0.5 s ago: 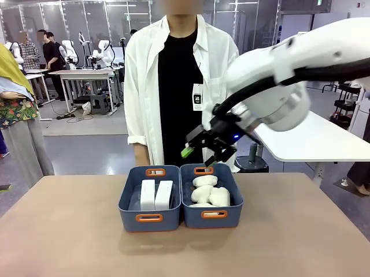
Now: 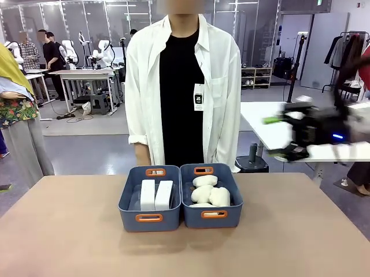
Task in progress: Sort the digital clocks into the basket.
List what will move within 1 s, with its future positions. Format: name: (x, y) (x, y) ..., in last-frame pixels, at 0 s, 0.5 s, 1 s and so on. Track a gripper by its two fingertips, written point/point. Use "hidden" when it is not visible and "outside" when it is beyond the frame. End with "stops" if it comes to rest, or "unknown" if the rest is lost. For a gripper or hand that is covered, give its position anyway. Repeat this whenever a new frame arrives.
robot's right gripper: (267, 156)/(266, 125) (341, 194)/(341, 160) (347, 190)/(345, 157)

